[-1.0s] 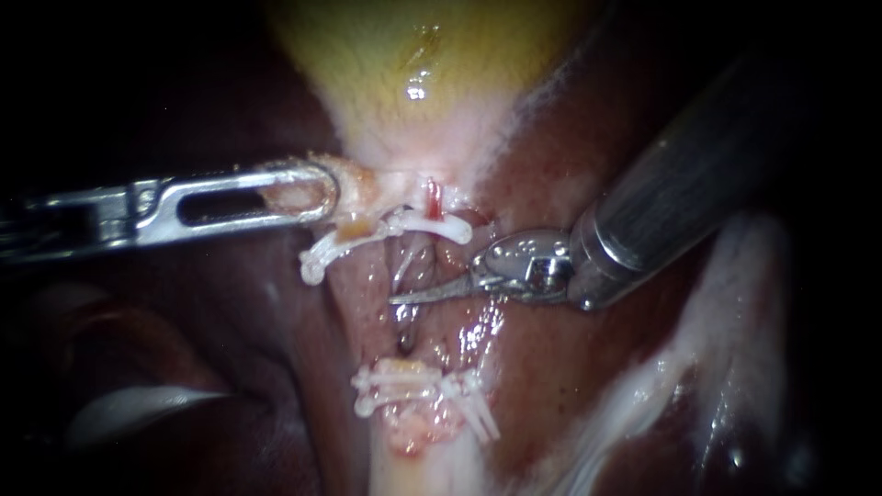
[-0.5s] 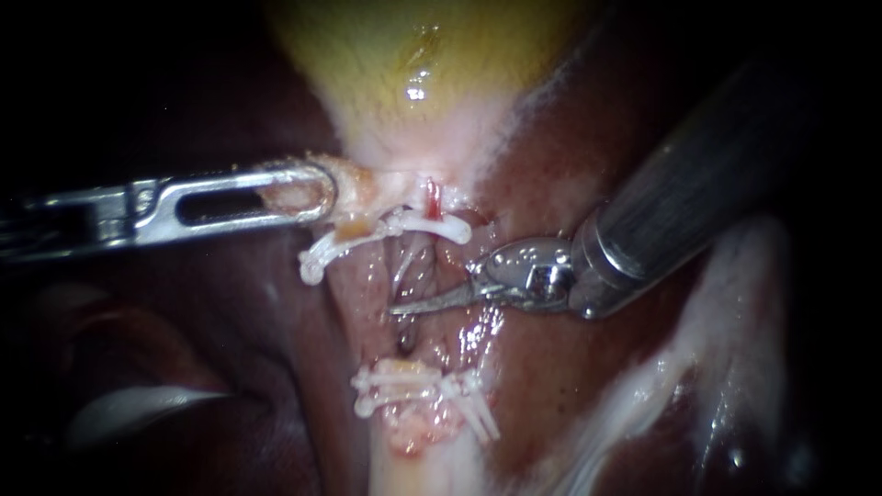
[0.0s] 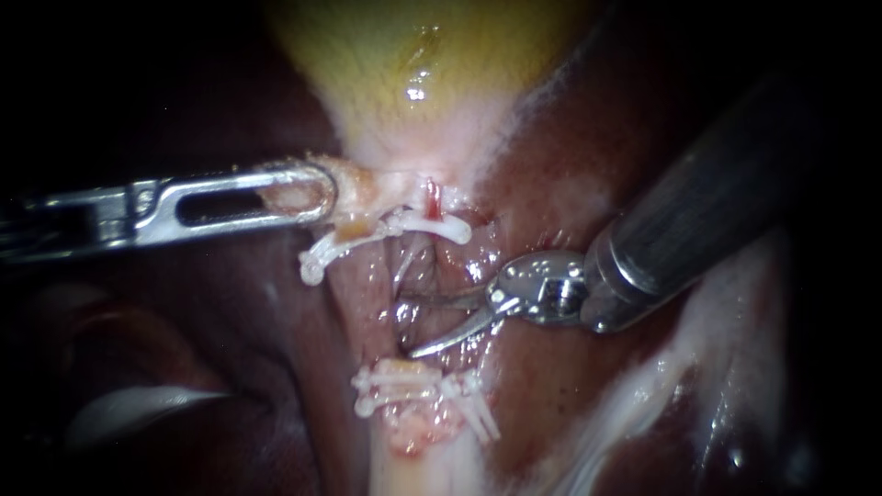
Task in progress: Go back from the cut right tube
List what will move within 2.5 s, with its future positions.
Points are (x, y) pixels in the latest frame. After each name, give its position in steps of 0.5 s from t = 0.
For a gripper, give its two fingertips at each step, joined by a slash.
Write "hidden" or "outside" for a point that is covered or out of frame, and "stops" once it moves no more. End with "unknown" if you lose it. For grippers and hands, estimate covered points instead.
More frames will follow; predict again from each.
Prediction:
gallbladder neck with clipped tube stumps: (369, 204) (369, 204) (369, 204) (372, 203) (386, 202) (405, 206)
left gripper: (336, 192)/(332, 180) (336, 192)/(332, 180) (335, 190)/(331, 179) (339, 189)/(335, 179) (360, 186)/(355, 177) (401, 188)/(396, 178)
right gripper (scissors): (400, 299)/(409, 355) (412, 299)/(415, 361) (479, 268)/(492, 338) (533, 249)/(538, 324) (541, 252)/(546, 327) (543, 252)/(548, 328)

